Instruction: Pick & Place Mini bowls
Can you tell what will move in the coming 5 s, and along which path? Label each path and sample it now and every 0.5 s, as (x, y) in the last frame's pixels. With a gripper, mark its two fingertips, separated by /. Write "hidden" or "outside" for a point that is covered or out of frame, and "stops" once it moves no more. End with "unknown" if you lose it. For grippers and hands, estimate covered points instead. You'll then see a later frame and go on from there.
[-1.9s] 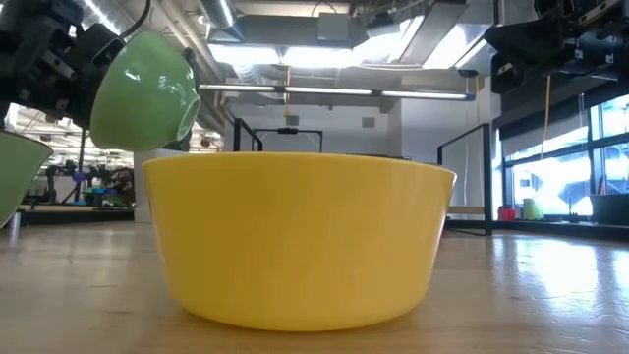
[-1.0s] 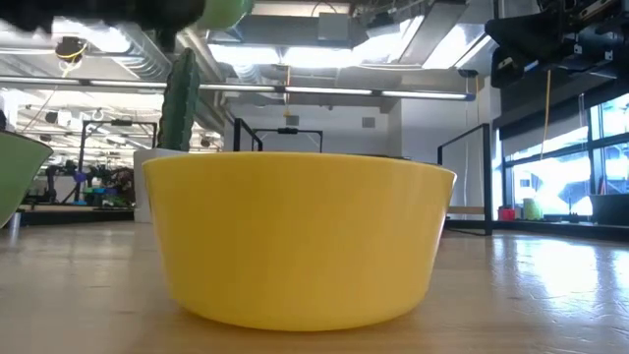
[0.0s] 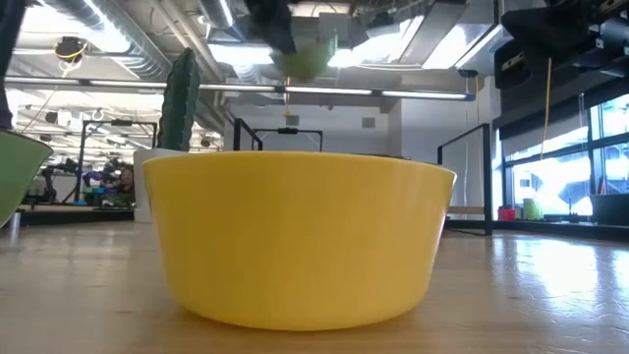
light green bowl: (305, 58) (302, 90) (299, 122) (297, 154) hidden hidden hidden (297, 166) stops
robot's left gripper: (292, 58)/(293, 58) (288, 123)/(289, 123) (292, 141)/(292, 141) (287, 143)/(287, 143) (286, 151)/(286, 151) (289, 151)/(291, 150) (295, 128)/(299, 128) (283, 30)/(283, 24) outside (202, 21)/(202, 21) (181, 32)/(181, 32)
robot's right gripper: (500, 3)/(500, 4) (501, 4)/(501, 4) (502, 5)/(501, 6) (502, 7)/(501, 8) (502, 8)/(501, 9) (502, 10)/(501, 11) (503, 12)/(501, 13) (515, 6)/(512, 8) outside outside outside

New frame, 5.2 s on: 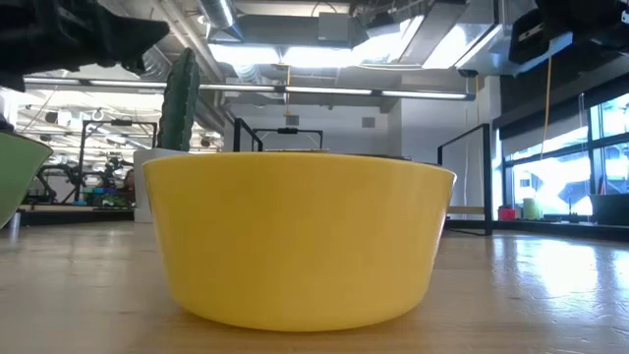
robot's left gripper: (168, 29)/(168, 29) (164, 60)/(164, 60) (161, 75)/(161, 74) (161, 74)/(161, 74) (162, 79)/(162, 79) (164, 80)/(163, 80) (164, 80)/(164, 80) (165, 74)/(164, 74) stops
robot's right gripper: outside outside/(519, 0) (513, 8)/(512, 9) (506, 12)/(505, 13) (471, 23)/(471, 23) (390, 34)/(390, 34) outside outside (297, 44)/(276, 79) (295, 137)/(276, 154) (257, 99)/(244, 122)

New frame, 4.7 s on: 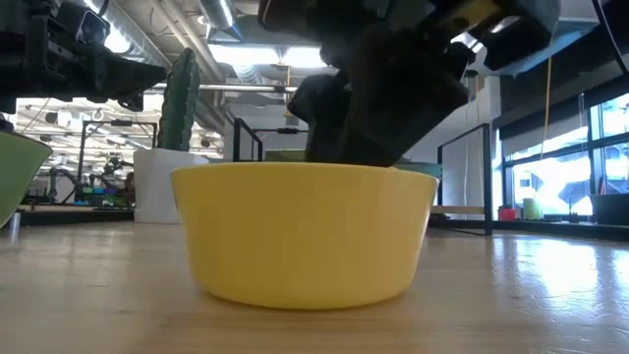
yellow bowl: (304, 234) (304, 234) (304, 234) (310, 234) (368, 155) (356, 31) hidden hidden (567, 0) (557, 0) (541, 0)
robot's left gripper: (165, 75)/(164, 74) (165, 75)/(164, 75) (165, 75)/(164, 75) (168, 82)/(168, 82) (171, 85)/(170, 85) stops
robot's right gripper: (292, 150)/(273, 163) (261, 90)/(251, 108) (289, 136)/(278, 153) (296, 217)/(283, 219) (299, 204)/(298, 205) outside outside outside outside (511, 24)/(510, 25) (508, 18)/(508, 19)

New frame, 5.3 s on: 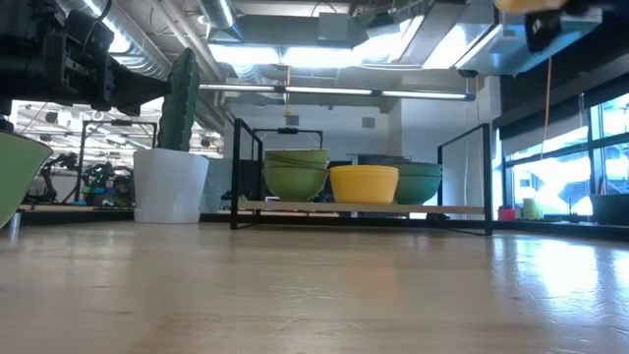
yellow bowl: (532, 0) (458, 18) (410, 62) (363, 106) (364, 143) (364, 156) (366, 168) (367, 173) stops
robot's right gripper: outside outside (368, 32)/(368, 32) (358, 105)/(358, 105) (359, 140)/(359, 140) (359, 153)/(359, 153) (361, 167)/(361, 167) (366, 169)/(366, 169) (370, 167)/(371, 168) (373, 146)/(374, 148) (367, 122)/(369, 124)

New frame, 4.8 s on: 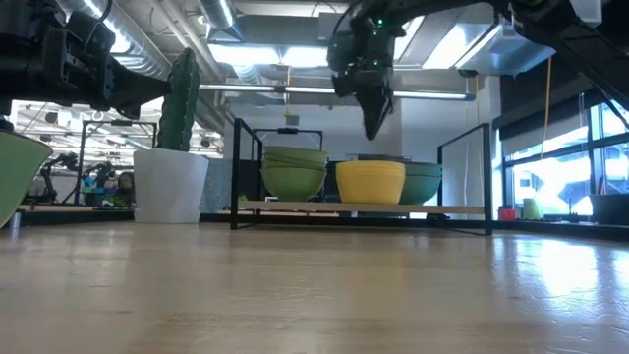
robot's left gripper: (170, 89)/(170, 89) (170, 89)/(170, 89) (170, 89)/(170, 89) (170, 89)/(170, 89) (170, 89)/(170, 89) (170, 89)/(170, 89) (169, 88)/(169, 88) (170, 89)/(170, 88) (161, 26)/(161, 26) outside outside
robot's right gripper: (370, 130)/(371, 132) (328, 34)/(328, 37) outside outside outside outside (510, 9)/(509, 9) (498, 49)/(498, 49) (499, 44)/(498, 45) (499, 44)/(498, 45) (499, 51)/(498, 52)

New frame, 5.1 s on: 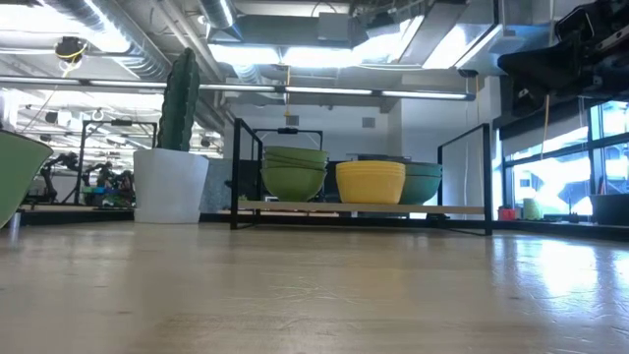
light green bowl: (0, 181) (0, 181) (0, 181) (0, 181) (0, 181) (2, 182) (12, 101) hidden hidden (139, 10) (134, 48)
robot's left gripper: outside outside (29, 111)/outside (54, 128)/outside (43, 197)/outside (32, 219)/outside outside outside outside (158, 40)/(157, 39) (151, 80)/(151, 79)

